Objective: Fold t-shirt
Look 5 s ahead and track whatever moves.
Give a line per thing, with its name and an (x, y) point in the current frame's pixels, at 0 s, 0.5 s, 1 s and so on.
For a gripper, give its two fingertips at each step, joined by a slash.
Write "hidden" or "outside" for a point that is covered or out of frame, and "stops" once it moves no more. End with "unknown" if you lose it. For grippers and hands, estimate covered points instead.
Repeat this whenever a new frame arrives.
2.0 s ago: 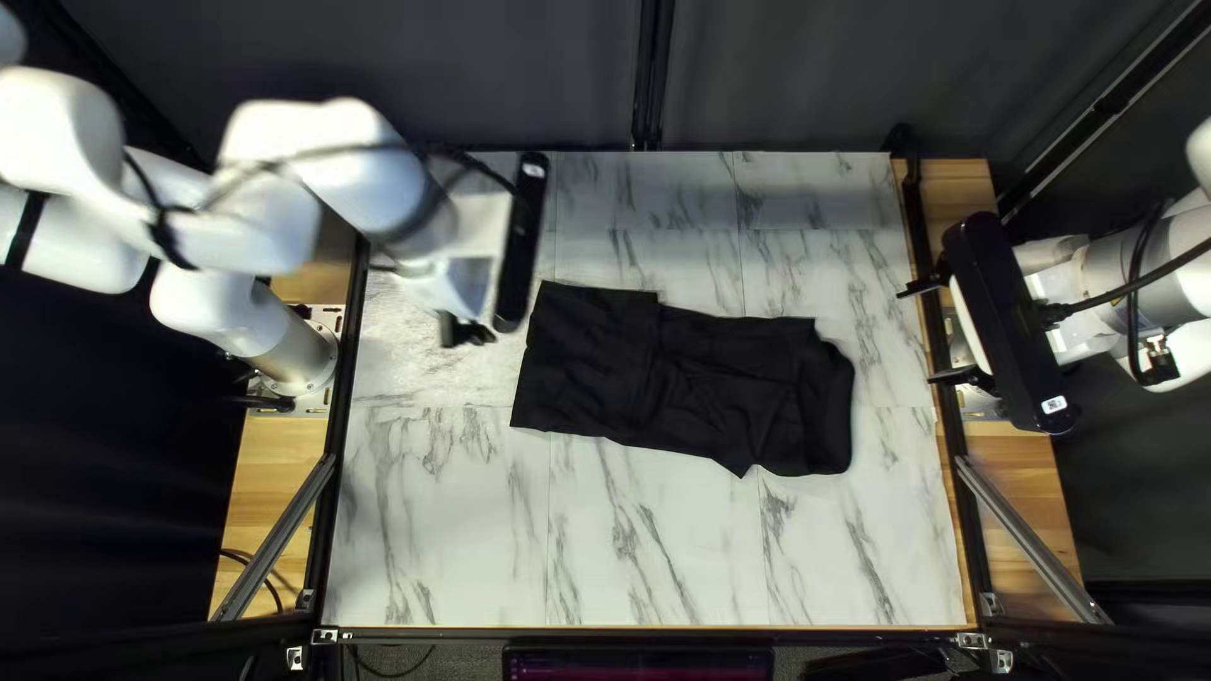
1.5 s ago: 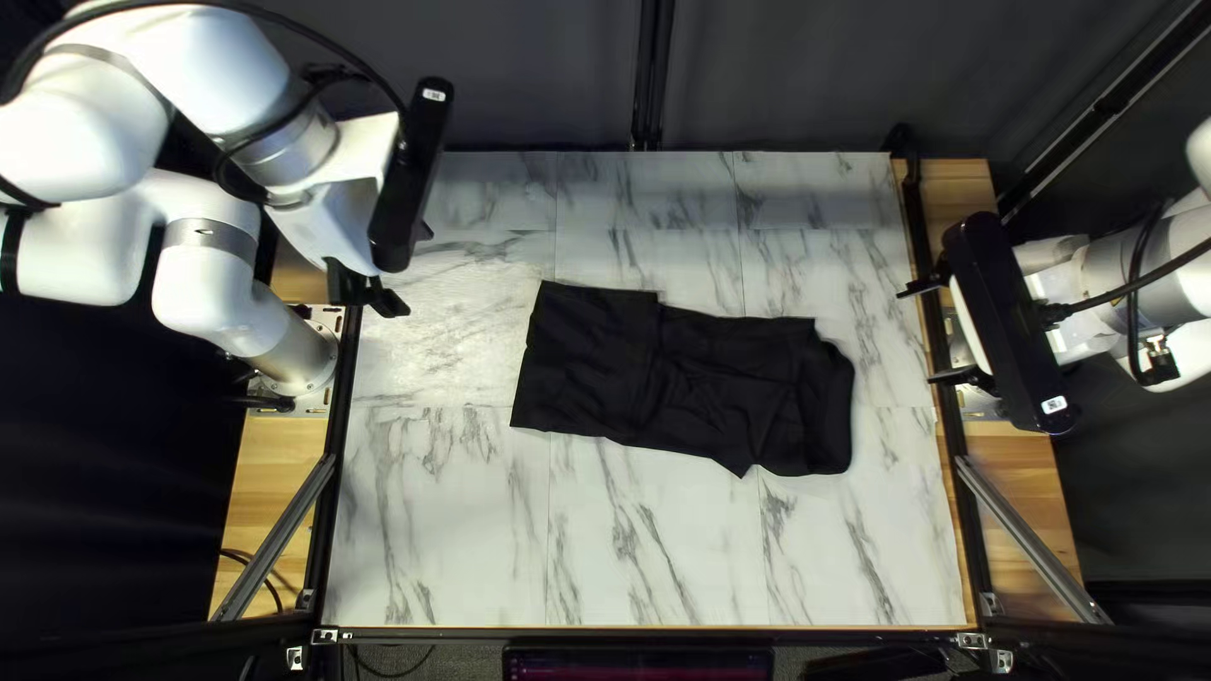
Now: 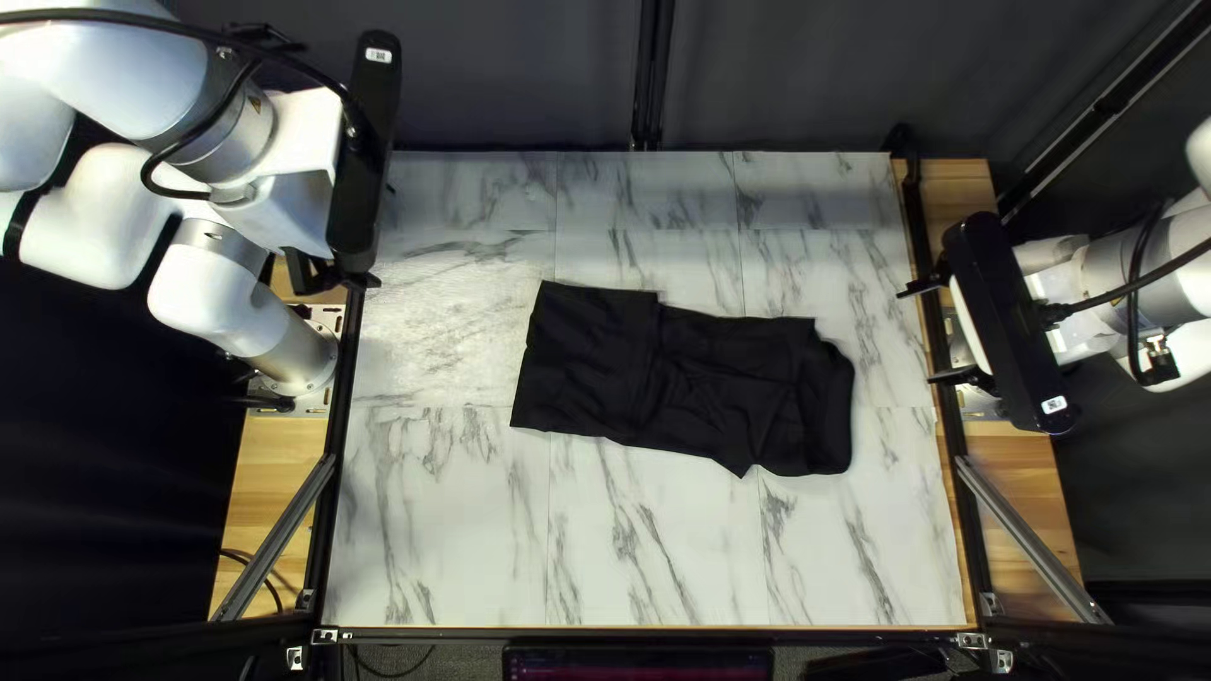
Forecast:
left gripper: (378, 284)/(396, 193) (378, 284)/(396, 193) (378, 284)/(396, 193) (381, 284)/(397, 194) (393, 287)/(407, 199) (454, 318)/(466, 241) (508, 324)/(518, 261) (523, 310)/(532, 256) (532, 306)/(539, 265) (537, 305)/(542, 276) (538, 306)/(542, 286)
right gripper: (897, 295)/(927, 378) (916, 269)/(939, 356) (935, 244)/(951, 334) (950, 223)/(961, 316) stops

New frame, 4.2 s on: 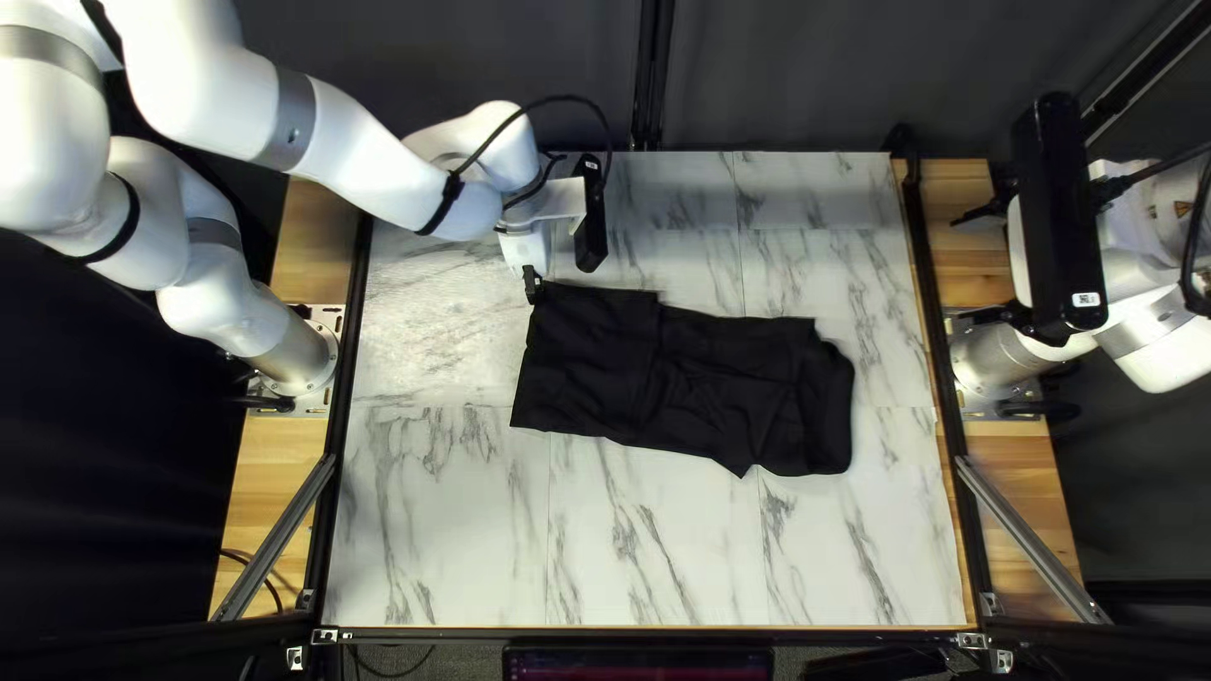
black t-shirt: (681, 378) (681, 378) (681, 378) (681, 378) (684, 380) (688, 382) (697, 385) (712, 386) (725, 387) (733, 389) (738, 392)
left gripper: (536, 305)/(541, 270) (537, 305)/(542, 280) (539, 306)/(542, 290) (541, 306)/(543, 300) (558, 310)/(559, 305) (586, 314)/(588, 308) (626, 317)/(628, 311) (668, 321)/(669, 315) (703, 325)/(706, 320) (731, 330)/(735, 325) (756, 347)/(772, 308)

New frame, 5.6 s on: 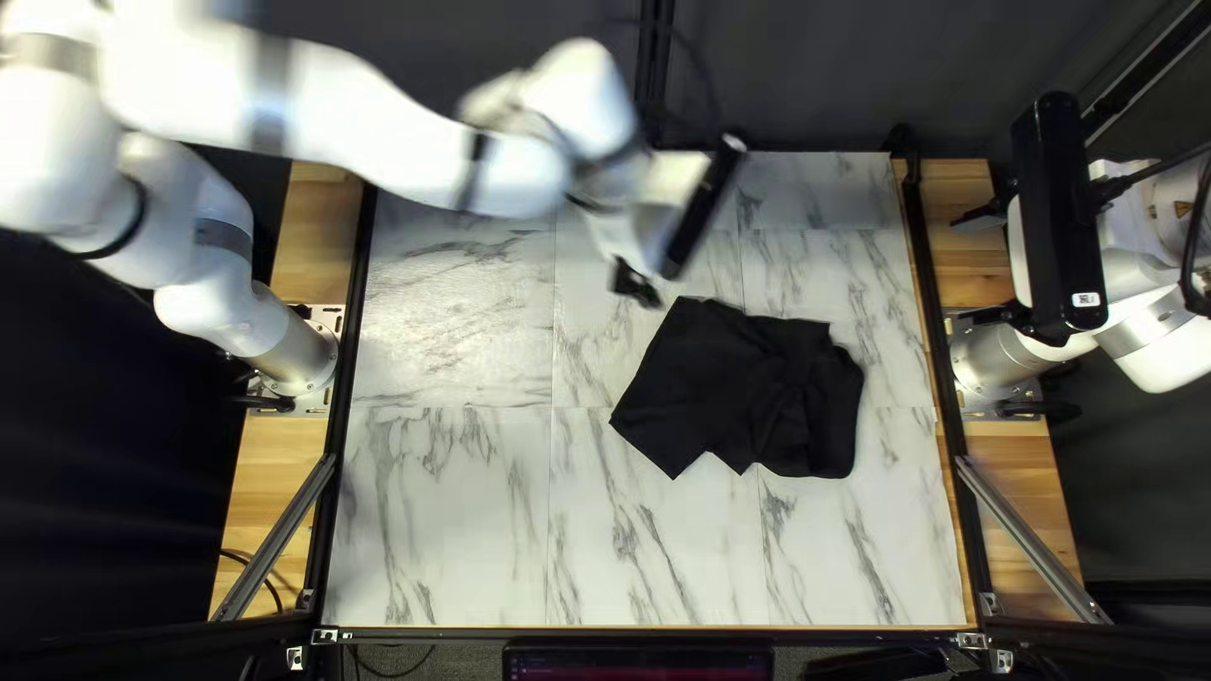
left gripper: (660, 305)/(687, 246) (462, 208)/(509, 138) (424, 204)/(466, 129) stops
right gripper: (950, 223)/(961, 316) (950, 223)/(961, 316) (950, 223)/(961, 316) (944, 225)/(955, 317) (812, 289)/(822, 369) (753, 382)/(773, 451) (722, 421)/(747, 482) (675, 451)/(700, 497) (655, 461)/(675, 493) (652, 458)/(667, 482) (654, 459)/(661, 469)

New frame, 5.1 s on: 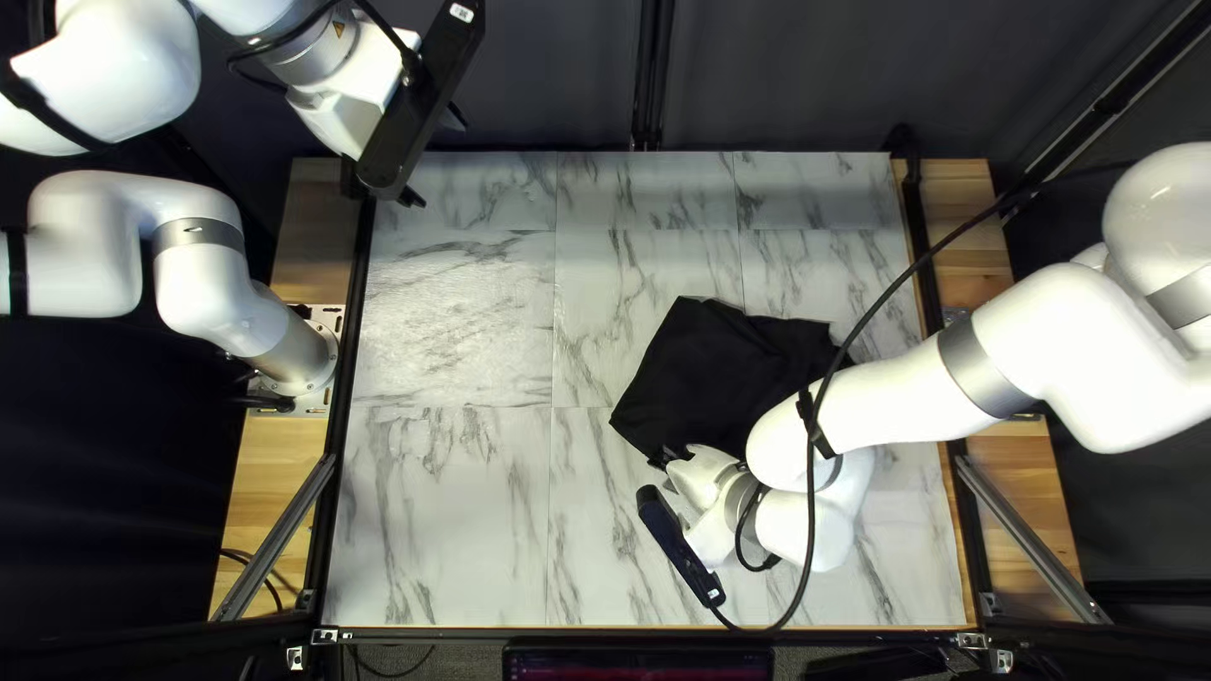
black t-shirt: (738, 392) (742, 390) (750, 388) (758, 389) (766, 392) (768, 395) (780, 399) (789, 407) stops
right gripper: (655, 460)/(660, 467) (673, 453)/(679, 461) (715, 428)/(721, 436) (753, 434)/(759, 442) (789, 456)/(795, 463) (791, 449)/(797, 456) (829, 446)/(836, 454) (835, 451)/(847, 472) (819, 381)/(852, 442) (812, 301)/(852, 380) (805, 291)/(844, 361)

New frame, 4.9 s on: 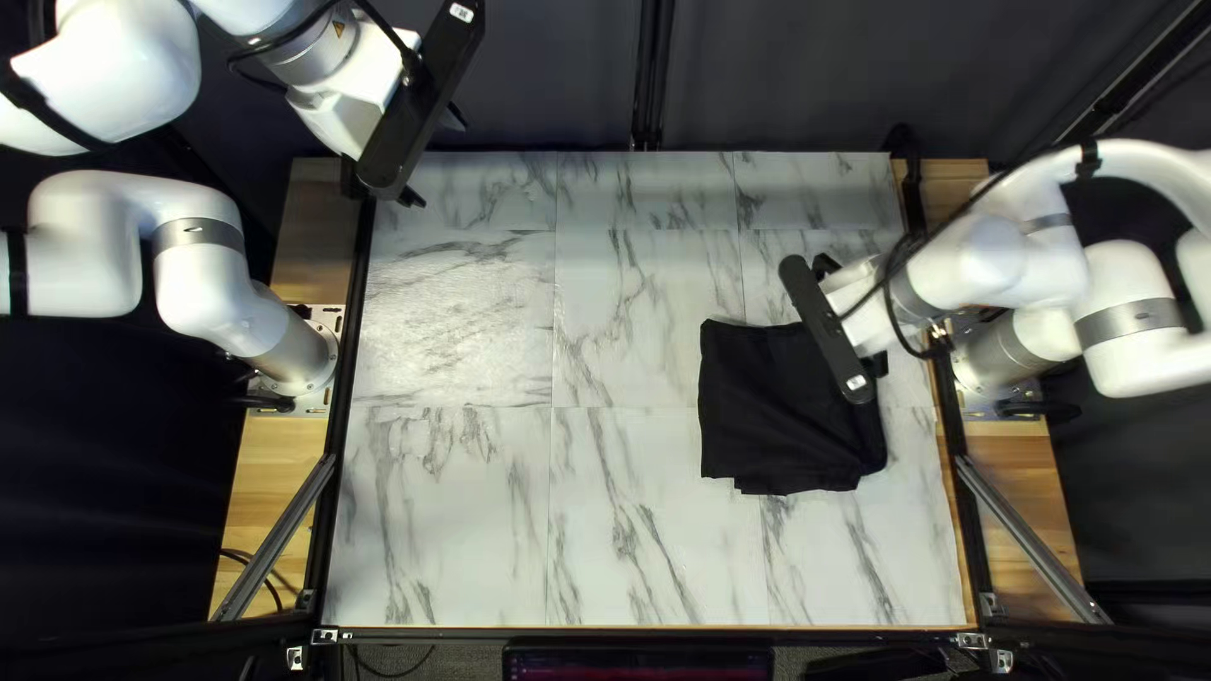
right gripper: (806, 293)/(848, 373) (814, 298)/(838, 348) (827, 318)/(836, 348) (829, 333)/(831, 343) (861, 338)/(863, 346) (873, 330)/(875, 341) (876, 320)/(876, 360) (845, 367)/(845, 418) (826, 414)/(829, 461) (832, 401)/(838, 450) (867, 315)/(875, 372)

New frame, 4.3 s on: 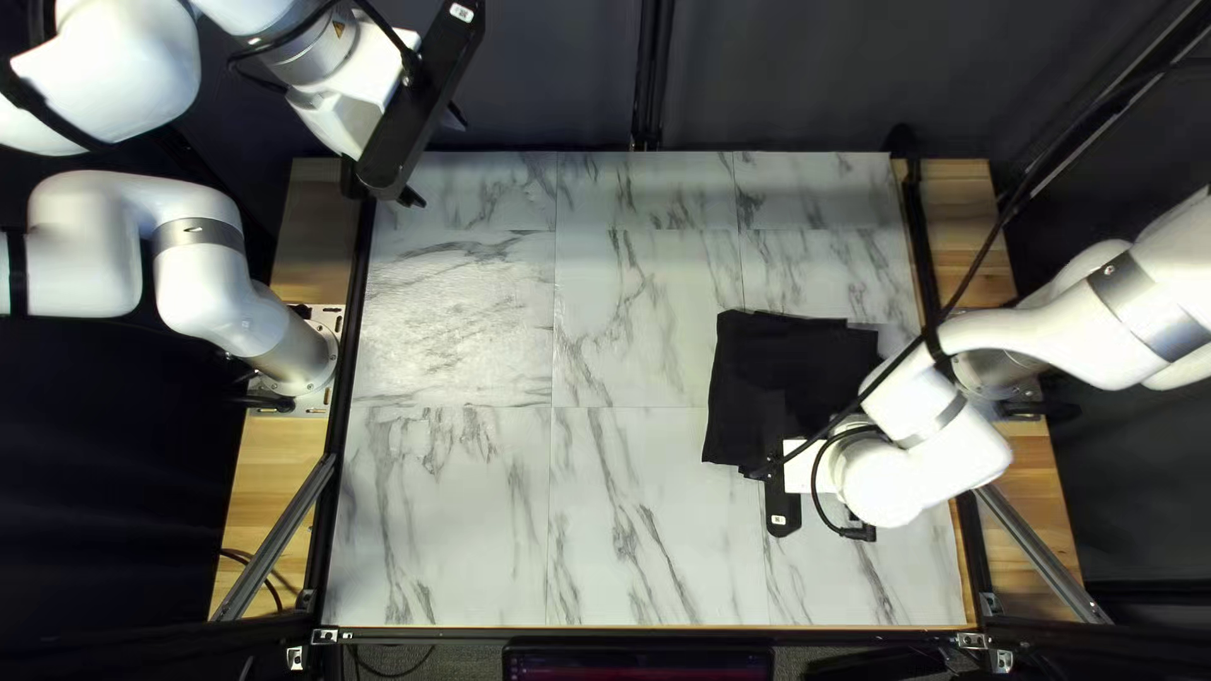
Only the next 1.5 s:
right gripper: (817, 439)/(821, 484) (852, 353)/(859, 406) (886, 267)/(896, 329) (920, 181)/(933, 251)

